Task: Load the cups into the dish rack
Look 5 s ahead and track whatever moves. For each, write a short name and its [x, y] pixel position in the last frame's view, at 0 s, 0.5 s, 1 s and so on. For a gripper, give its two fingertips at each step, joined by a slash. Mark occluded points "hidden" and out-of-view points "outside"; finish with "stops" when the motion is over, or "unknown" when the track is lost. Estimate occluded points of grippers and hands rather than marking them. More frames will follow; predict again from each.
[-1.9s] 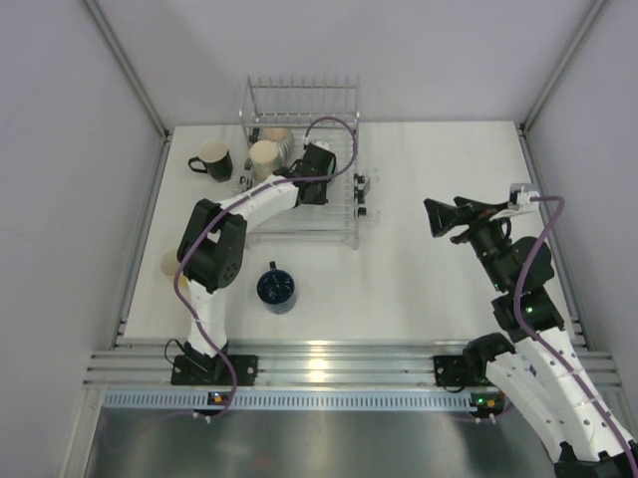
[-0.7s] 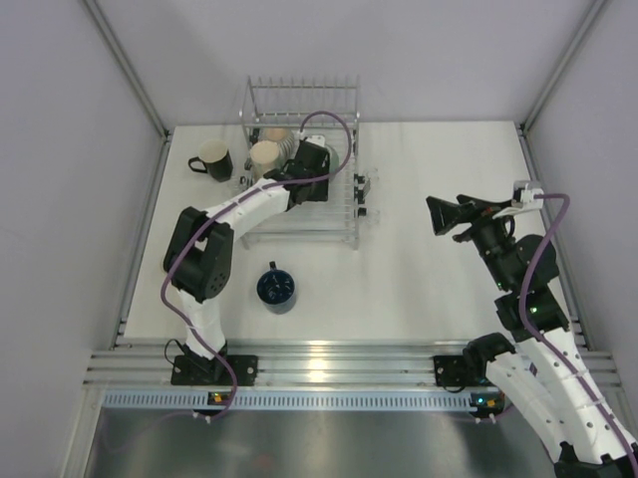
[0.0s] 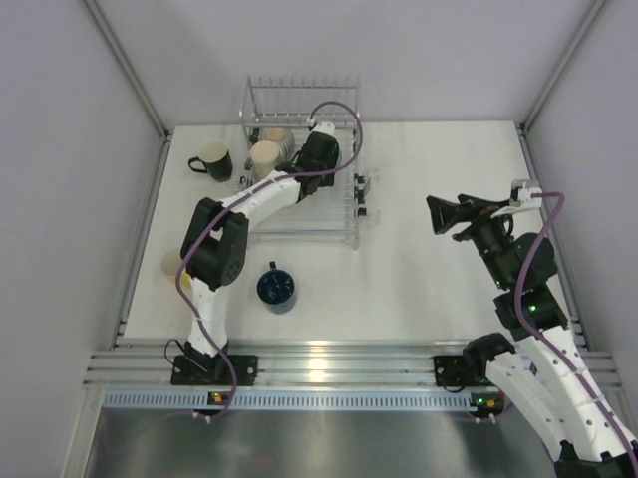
dark blue mug: [276, 290] [276, 290] [276, 290] [276, 290] [276, 290] [276, 290] [276, 290] [278, 293] [303, 286] [330, 271] [339, 253]
robot's left gripper: [316, 174]/[327, 175] [314, 166]/[326, 167] [313, 163]/[327, 164] [306, 165]/[325, 166] [277, 189]/[299, 190] [244, 216]/[267, 211] [241, 229]/[263, 222] [243, 235]/[264, 227] [256, 237]/[275, 231] [288, 233]/[303, 227] [313, 234]/[321, 226]
robot's right gripper: [430, 195]/[459, 194] [430, 195]/[459, 194] [431, 197]/[461, 196] [426, 197]/[455, 197] [378, 218]/[399, 215] [312, 248]/[335, 246] [287, 277]/[310, 274] [287, 292]/[302, 288] [304, 290]/[305, 289] [362, 249]/[363, 248] [376, 225]/[377, 224]

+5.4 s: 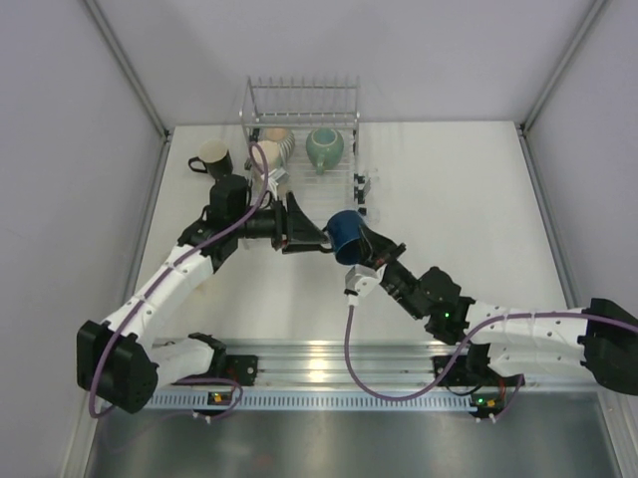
dark blue mug: [347, 237] [341, 242] [339, 245] [341, 242] [342, 241] [343, 242] [348, 243] [349, 231] [343, 212] [331, 194] [338, 196]
robot's left gripper: [321, 247]/[329, 239] [325, 261]/[329, 256] [327, 271]/[329, 268] [331, 263]/[333, 261] [331, 261]/[333, 257] [333, 262]/[336, 256] [334, 266]/[335, 263] [336, 255]/[338, 252] [335, 236]/[337, 235] [322, 216]/[326, 216] [324, 212]/[328, 213]
robot's right gripper: [358, 226]/[359, 225] [348, 231]/[349, 230] [346, 240]/[347, 239] [345, 245]/[346, 244] [347, 242]/[347, 241] [349, 243]/[350, 242] [348, 247]/[349, 246] [343, 253]/[349, 245] [350, 266]/[362, 252] [357, 256]/[395, 227] [370, 255]/[409, 225]

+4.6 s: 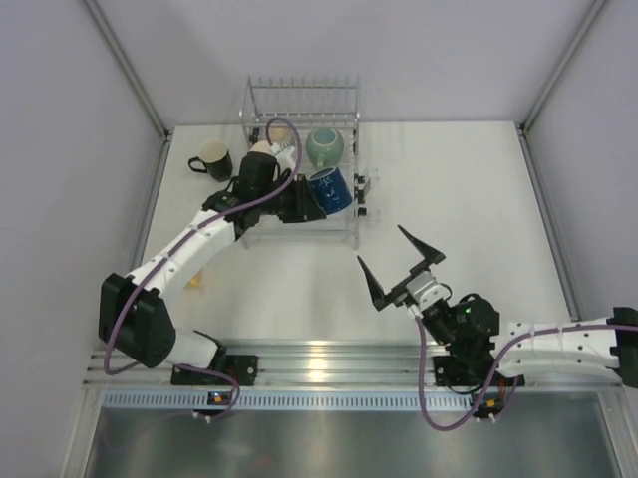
dark blue mug: [329, 191] [340, 197] [339, 193] [337, 192] [334, 194] [333, 198] [333, 201] [331, 200] [328, 195] [329, 185] [330, 175]
robot's left gripper: [321, 216]/[325, 216] [323, 209]/[327, 211] [323, 205]/[327, 207] [322, 205]/[327, 206] [312, 201]/[321, 204] [311, 203]/[322, 207] [313, 204]/[322, 209] [318, 211]/[321, 213] [311, 210]/[315, 211] [317, 197]/[321, 198] [317, 186]/[321, 188]
robot's right gripper: [359, 255]/[397, 226] [374, 255]/[412, 225] [386, 256]/[426, 227] [384, 257]/[424, 227] [380, 258]/[419, 228] [383, 257]/[422, 228] stops

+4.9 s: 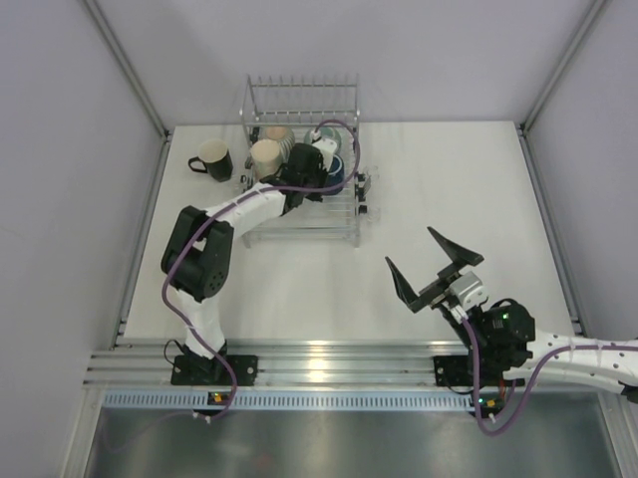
yellow mug: hidden hidden [180, 269] [180, 269] [180, 269] [180, 271] [179, 275] [182, 250] [227, 211] [278, 199] [311, 196]
robot's left gripper: [317, 187]/[321, 189] [312, 183]/[325, 187] [293, 168]/[310, 170] [234, 173]/[255, 164] [181, 231]/[196, 216] [179, 270]/[191, 256] [179, 266]/[180, 265] [180, 237]/[181, 236] [228, 194]/[229, 193] [294, 199]/[295, 199] [307, 200]/[307, 201]
robot's right gripper: [387, 256]/[427, 228] [385, 256]/[425, 228] [383, 244]/[425, 224] [384, 234]/[425, 223] [379, 236]/[419, 226] [383, 232]/[422, 222] [381, 233]/[420, 222] [365, 242]/[401, 224] [344, 244]/[371, 223] [305, 238]/[314, 231] [298, 228]/[300, 227]

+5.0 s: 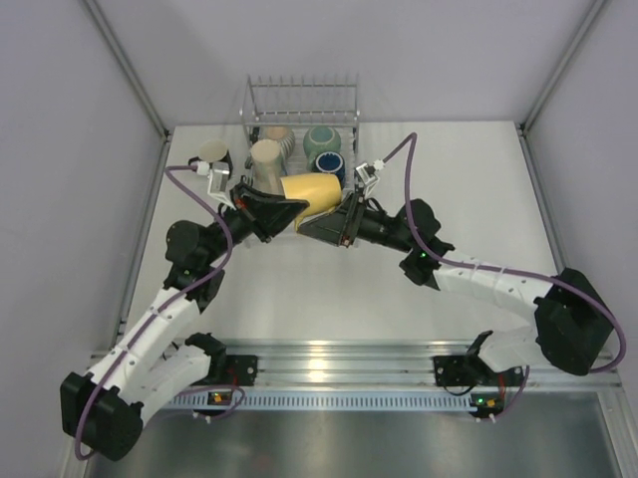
yellow mug: [311, 195] [310, 195] [323, 186] [311, 153] [297, 187] [270, 204] [268, 212] stops
robot's left gripper: [307, 200]/[307, 201] [306, 202]/[307, 204] [297, 200]/[312, 218] [259, 199]/[287, 198] [215, 203]/[239, 184] [214, 223]/[230, 199] [213, 224]/[229, 200] [214, 226]/[230, 202] [213, 225]/[229, 202] [212, 220]/[229, 197] [189, 175]/[207, 152]
robot's right gripper: [298, 227]/[300, 226] [298, 223]/[297, 223] [311, 212]/[311, 212] [311, 180]/[313, 178] [309, 206]/[311, 202] [287, 216]/[288, 212] [287, 222]/[288, 218] [282, 217]/[283, 211] [287, 217]/[289, 210] [299, 205]/[313, 186] [339, 237]/[367, 212]

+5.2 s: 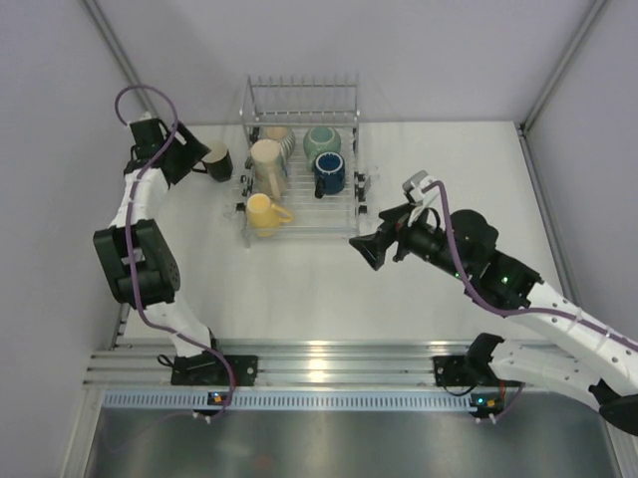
black mug with cream interior: [214, 160] [214, 160] [214, 160] [221, 163] [212, 153] [233, 143] [298, 164] [313, 171] [310, 182] [304, 182] [303, 182]
robot's left gripper: [189, 170]/[208, 151] [185, 143]/[206, 134] [198, 156]/[216, 151] [211, 165]/[214, 164] [195, 165]/[197, 164] [217, 134]/[219, 133] [292, 165]/[292, 164] [315, 169]/[314, 168] [316, 184]/[315, 183] stops
robot's right gripper: [350, 239]/[379, 214] [357, 244]/[385, 220] [359, 245]/[387, 220] [362, 247]/[391, 222] [365, 246]/[394, 221] [355, 245]/[384, 223] [339, 257]/[360, 231] [327, 253]/[342, 227] [305, 220]/[315, 201] [299, 213]/[301, 209] [303, 212]/[304, 208]

